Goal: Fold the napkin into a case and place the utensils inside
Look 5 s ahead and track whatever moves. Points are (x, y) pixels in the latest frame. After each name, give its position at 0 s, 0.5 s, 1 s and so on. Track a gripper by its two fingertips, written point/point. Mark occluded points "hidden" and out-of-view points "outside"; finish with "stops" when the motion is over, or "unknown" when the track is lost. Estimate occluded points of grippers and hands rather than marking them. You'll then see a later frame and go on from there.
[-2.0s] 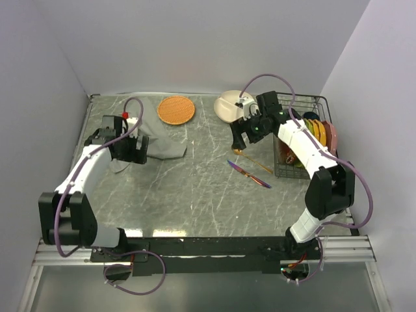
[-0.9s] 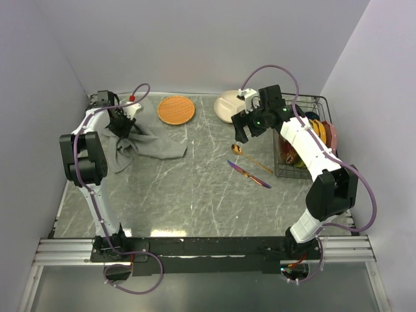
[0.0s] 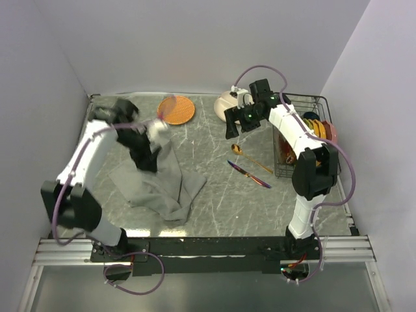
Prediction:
grey cloth napkin: (160, 184) (160, 184) (159, 184) (157, 182) (160, 180) (162, 181) (162, 179) (162, 178) (161, 178) (161, 177) (158, 175)
robot's left gripper: (151, 158)/(157, 172) (148, 140)/(159, 142) (157, 152)/(157, 152) (138, 153)/(138, 153) (114, 191)/(114, 191) (111, 149)/(122, 148) (121, 160)/(130, 159) (119, 158)/(128, 157) (118, 154)/(129, 153) (118, 154)/(128, 153) (115, 156)/(115, 156)
robot's right gripper: (226, 138)/(241, 132) (214, 155)/(224, 151) (199, 174)/(209, 170) (196, 165)/(196, 165) (217, 166)/(217, 166) (216, 153)/(216, 153) (213, 143)/(213, 143) (212, 141)/(212, 141) (212, 141)/(212, 141) (211, 142)/(211, 142) (208, 135)/(208, 135)

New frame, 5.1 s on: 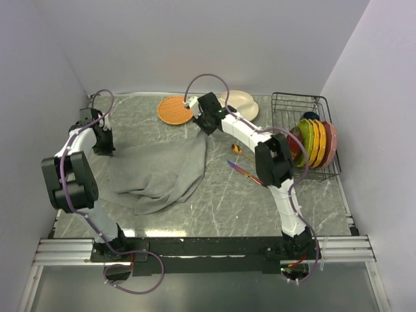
robot's left gripper: (113, 154)/(113, 154) (118, 155)/(118, 155) (118, 157)/(118, 157) (111, 154)/(111, 154) (103, 157)/(103, 157) (109, 158)/(109, 158) (110, 159)/(110, 159) (108, 160)/(108, 160) (109, 148)/(109, 148) (105, 156)/(105, 156) (104, 155)/(104, 155)
robot's right gripper: (206, 131)/(209, 128) (194, 136)/(201, 129) (178, 170)/(184, 162) (194, 173)/(194, 173) (226, 168)/(226, 168) (215, 150)/(223, 142) (191, 169)/(197, 160) (195, 155)/(196, 154) (203, 144)/(203, 144) (197, 163)/(202, 157) (198, 141)/(205, 133)

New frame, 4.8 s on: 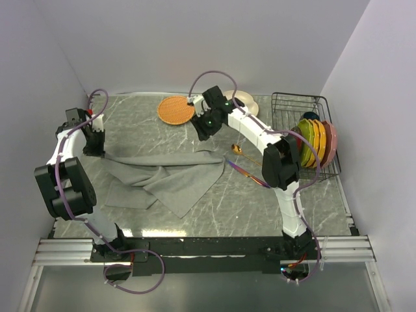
grey cloth napkin: (161, 180) (161, 180) (161, 180) (163, 178) (163, 176) (163, 175) (162, 172) (155, 133) (140, 117) (133, 140) (149, 172)
robot's left gripper: (104, 156)/(104, 156) (104, 155)/(104, 155) (103, 155)/(103, 155) (102, 156)/(102, 156) (106, 156)/(106, 156) (108, 154)/(108, 154) (107, 149)/(107, 149) (90, 97)/(90, 97) (58, 77)/(58, 77) (17, 85)/(17, 85) (72, 107)/(72, 107)
robot's right gripper: (199, 141)/(206, 135) (202, 149)/(208, 142) (209, 150)/(209, 150) (218, 154)/(218, 154) (212, 150)/(221, 147) (206, 141)/(215, 137) (206, 140)/(206, 140) (207, 87)/(207, 87) (213, 84)/(213, 84) (227, 95)/(227, 95) (222, 107)/(222, 107)

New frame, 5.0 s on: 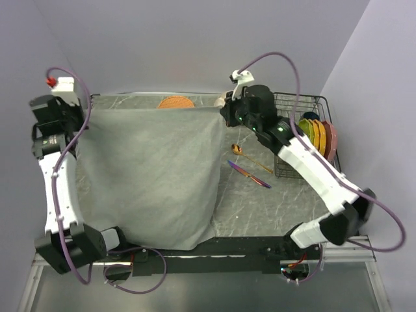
grey cloth napkin: (150, 174) (161, 177) (160, 184) (159, 191) (159, 194) (159, 194) (160, 193) (163, 184) (168, 164) stops
robot's left gripper: (81, 115)/(81, 115) (108, 127)/(108, 127) (109, 127)/(109, 127) (104, 159)/(104, 159) (99, 182)/(106, 186) (101, 148)/(111, 155) (114, 155)/(122, 163) (122, 155)/(122, 155) (112, 133)/(121, 137) (105, 158)/(115, 157) (104, 158)/(115, 155)
robot's right gripper: (222, 110)/(222, 110) (214, 125)/(214, 125) (213, 122)/(213, 122) (218, 160)/(218, 160) (217, 183)/(218, 182) (205, 150)/(212, 142) (208, 165)/(213, 158) (211, 142)/(211, 142) (210, 128)/(218, 120) (222, 153)/(230, 149) (224, 157)/(229, 156)

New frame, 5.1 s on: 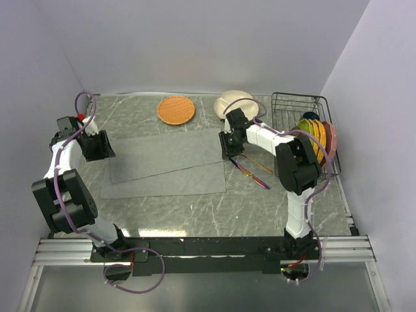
robot's left gripper: (104, 157)/(114, 155) (102, 155)/(113, 153) (105, 166)/(113, 163) (110, 178)/(116, 176) (112, 180)/(117, 179) (110, 181)/(115, 179) (113, 180)/(116, 179) (114, 179)/(114, 179) stops

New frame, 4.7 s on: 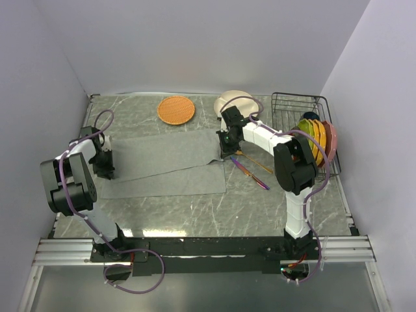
robot's left gripper: (111, 178)/(114, 177) (111, 174)/(111, 174) (109, 173)/(110, 173) (109, 175)/(113, 175) (108, 178)/(115, 177) (112, 177)/(116, 176) (112, 174)/(115, 173) (113, 174)/(116, 173) (114, 175)/(114, 175) (103, 176)/(103, 176) (102, 185)/(102, 185)
robot's right gripper: (222, 157)/(222, 157) (222, 158)/(222, 158) (223, 158)/(223, 158) (223, 160)/(223, 160) (223, 160)/(223, 160) (223, 160)/(223, 160) (223, 159)/(223, 159) (223, 160)/(223, 160) (223, 160)/(223, 160) (221, 164)/(221, 164) (221, 178)/(221, 178)

